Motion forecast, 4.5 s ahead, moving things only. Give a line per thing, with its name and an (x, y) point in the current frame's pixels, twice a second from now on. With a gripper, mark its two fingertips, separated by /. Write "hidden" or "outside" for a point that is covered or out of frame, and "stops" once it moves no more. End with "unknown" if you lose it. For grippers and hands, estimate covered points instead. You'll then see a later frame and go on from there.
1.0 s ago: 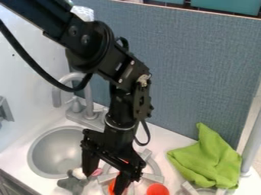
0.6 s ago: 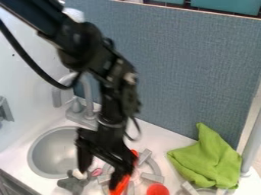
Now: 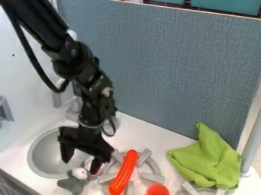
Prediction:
gray plush mouse: (77, 178) (77, 178) (76, 181) (82, 183) (124, 171) hidden hidden hidden hidden hidden
black robot gripper: (66, 162)/(93, 174) (65, 171)/(91, 179) (65, 180)/(88, 187) (73, 184)/(93, 191) (116, 168)/(138, 179) outside outside outside outside (159, 188)/(191, 193)

